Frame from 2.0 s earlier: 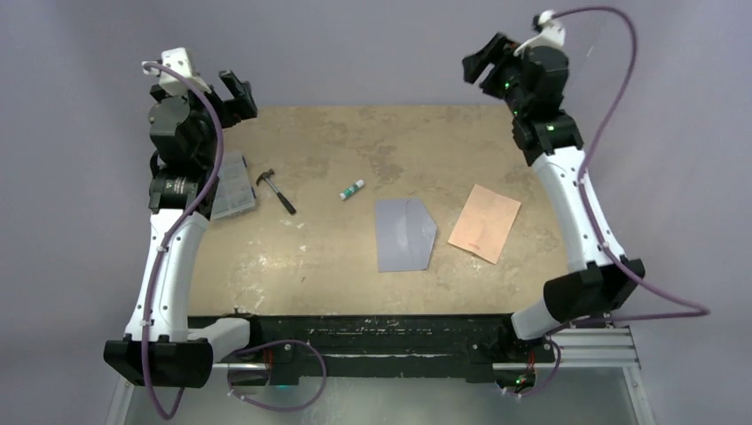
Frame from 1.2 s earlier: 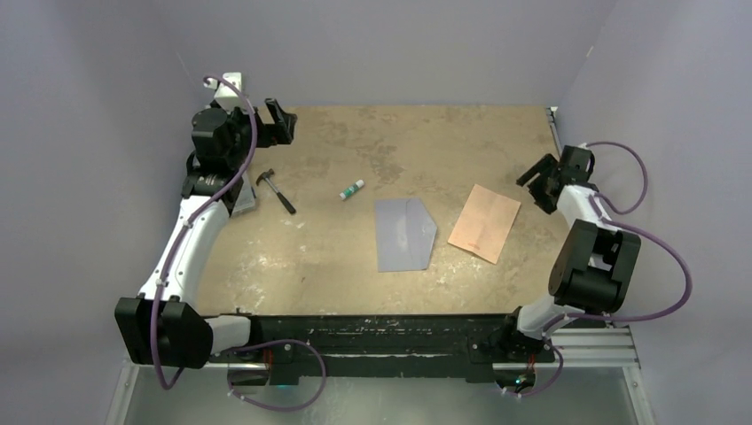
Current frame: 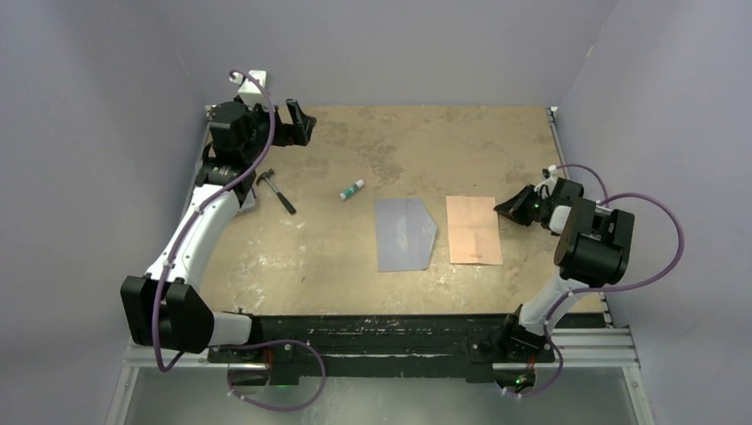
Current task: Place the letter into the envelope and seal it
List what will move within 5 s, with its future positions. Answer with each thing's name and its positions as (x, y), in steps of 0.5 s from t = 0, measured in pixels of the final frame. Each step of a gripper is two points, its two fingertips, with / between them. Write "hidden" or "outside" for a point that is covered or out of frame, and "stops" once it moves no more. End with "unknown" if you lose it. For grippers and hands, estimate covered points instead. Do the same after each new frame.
peach and cream paper letter: (474, 230) (484, 207) (475, 167) (444, 145) (438, 122) (443, 119) (445, 122) (439, 118) (440, 114) (437, 115) (424, 131)
robot's left gripper: (281, 115)/(315, 119) (286, 114)/(319, 119) (311, 109)/(339, 114) (364, 139)/(377, 138) (407, 132)/(405, 140) (415, 131)/(415, 132) (414, 132)/(414, 133) (407, 131)/(404, 132) (407, 124)/(401, 124) (414, 118)/(413, 118) (408, 107)/(408, 107)
robot's right gripper: (496, 207)/(496, 207) (505, 178)/(505, 178) (503, 126)/(503, 126) (464, 112)/(464, 112) (475, 78)/(475, 78) (478, 76)/(478, 76) (464, 93)/(471, 90) (468, 90)/(468, 90) (469, 89)/(469, 89) (466, 92)/(466, 92) (450, 135)/(452, 114)

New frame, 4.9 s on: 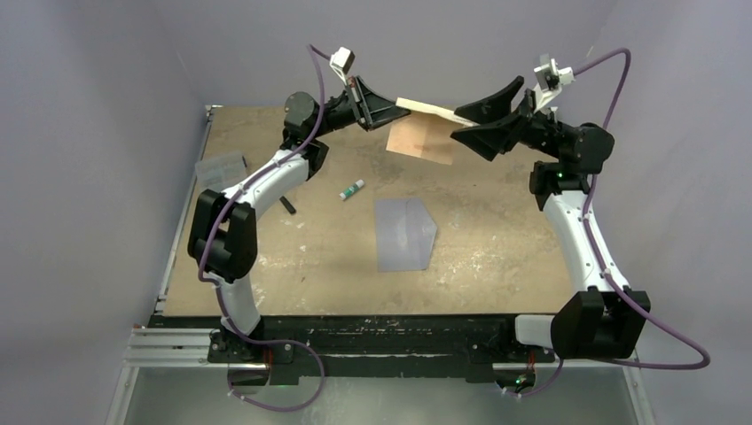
peach and cream paper letter: (425, 130) (413, 135) (401, 165) (393, 162) (394, 161) (390, 166) (389, 159) (397, 139) (399, 134) (397, 141) (400, 158)
robot's left gripper: (409, 109)/(409, 108) (399, 112)/(399, 113) (390, 139)/(390, 140) (389, 141)/(389, 141) (391, 134)/(391, 134) (391, 136)/(391, 137) (388, 138)/(388, 138) (370, 121)/(371, 129) (326, 115)/(341, 119) (369, 108)/(379, 122) (391, 142)/(394, 161)
robot's right gripper: (452, 131)/(455, 110) (451, 119)/(456, 99) (424, 138)/(431, 113) (410, 147)/(415, 137) (412, 156)/(412, 154) (410, 163)/(411, 160) (405, 161)/(406, 159) (406, 149)/(406, 149) (421, 117)/(421, 117) (406, 132)/(406, 132) (399, 145)/(399, 145)

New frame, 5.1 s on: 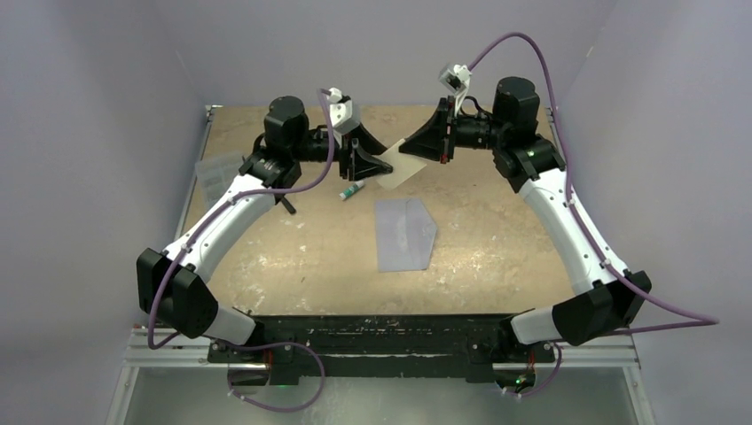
peach and cream paper letter: (402, 163) (402, 161) (400, 157) (397, 127) (391, 89) (389, 83) (389, 84) (395, 131) (412, 208) (421, 220) (419, 227)
robot's left gripper: (392, 153)/(393, 167) (391, 164)/(391, 172) (390, 169)/(390, 171) (387, 140)/(387, 141) (386, 100)/(386, 101) (385, 95)/(385, 95) (385, 95)/(385, 95) (326, 116)/(339, 116) (356, 215)/(369, 214) (363, 217)/(375, 214) (369, 218)/(377, 216)
robot's right gripper: (399, 146)/(399, 146) (400, 143)/(400, 143) (399, 147)/(399, 147) (418, 132)/(438, 114) (414, 105)/(419, 102) (405, 82)/(404, 80) (398, 80)/(398, 80) (405, 118)/(405, 118) (418, 206)/(418, 206) (429, 212)/(429, 212) (426, 223)/(426, 223)

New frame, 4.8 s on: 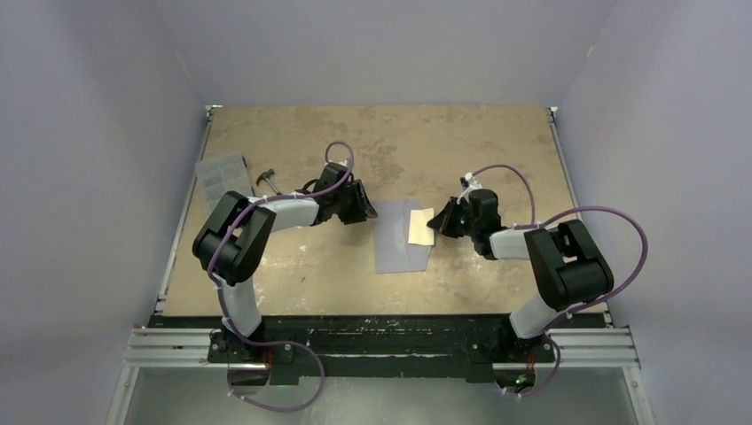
peach and cream paper letter: (421, 227) (415, 229) (409, 227) (404, 227) (403, 226) (402, 221) hidden hidden hidden hidden hidden
robot's left gripper: (367, 218)/(376, 215) (371, 218)/(378, 215) (372, 218)/(379, 216) (370, 220)/(378, 216) (367, 218)/(377, 215) (372, 211)/(381, 207) (376, 204)/(385, 202) (375, 204)/(385, 202) (343, 182)/(361, 184) (345, 187)/(355, 192) (357, 193)/(360, 195)
robot's right gripper: (428, 222)/(428, 222) (420, 225)/(420, 225) (413, 224)/(413, 224) (402, 220)/(409, 224) (406, 211)/(417, 215) (409, 210)/(412, 211) (401, 205)/(408, 207) (403, 197)/(414, 200) (415, 195)/(430, 198) (417, 201)/(432, 204) (407, 192)/(424, 195)

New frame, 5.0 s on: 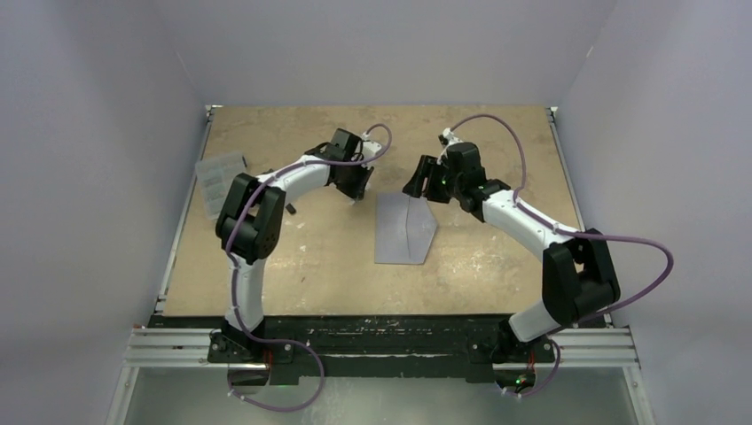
green and white glue stick: (357, 194) hidden (375, 168) (376, 167) (375, 173) (375, 174) (375, 176) (375, 175) (377, 170) (379, 172) (366, 179)
small white glue cap: hidden hidden hidden hidden hidden hidden hidden hidden hidden (394, 159) (424, 129)
robot's left gripper: (360, 194)/(363, 196) (376, 170)/(378, 174) (376, 167)/(378, 171) (377, 164)/(379, 168) (378, 169)/(382, 176) (376, 172)/(380, 181) (377, 177)/(380, 184) (379, 178)/(381, 182) (381, 175)/(382, 180) (385, 176)/(385, 181) (369, 188)/(370, 192)
robot's right gripper: (404, 189)/(421, 192) (382, 170)/(398, 174) (376, 160)/(390, 164) (378, 158)/(380, 159) (377, 166)/(380, 167) (376, 167)/(378, 168) (376, 168)/(378, 169) (379, 164)/(381, 165) (385, 162)/(387, 162) (392, 164)/(393, 163) (418, 135)/(420, 134)

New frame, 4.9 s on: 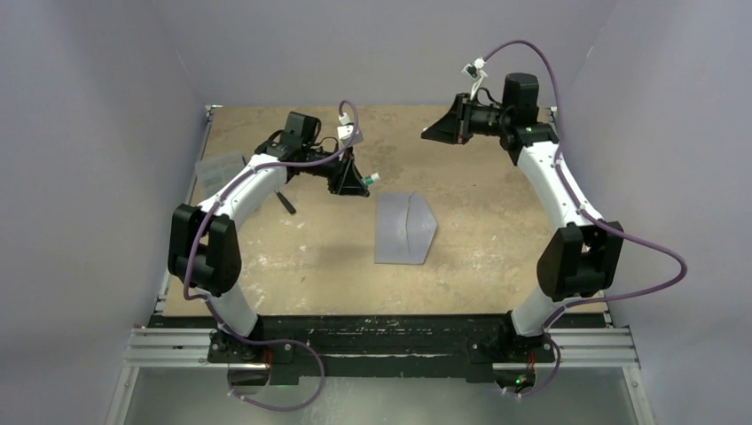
green and white glue stick: (368, 181) (357, 167) (355, 167) (355, 170) (355, 170) (356, 165) (386, 146) (390, 144) (389, 153) (388, 168) (387, 144)
small white glue cap: (424, 129) hidden hidden hidden hidden (458, 204) stops
robot's left gripper: (369, 188)/(370, 192) (355, 173)/(358, 177) (354, 176)/(358, 179) (355, 179)/(358, 182) (354, 180)/(358, 183) (356, 175)/(360, 178) (390, 154)/(393, 156) (398, 149)/(400, 151) (402, 152)/(407, 158) (403, 167)/(405, 170) (399, 141)/(402, 142)
robot's right gripper: (422, 134)/(424, 133) (442, 162)/(446, 163) (462, 203)/(467, 204) (456, 208)/(461, 209) (452, 206)/(462, 207) (449, 195)/(474, 198) (400, 137)/(415, 137) (388, 128)/(398, 131) (384, 133)/(386, 132) (379, 147)/(390, 140) (397, 151)/(409, 141)

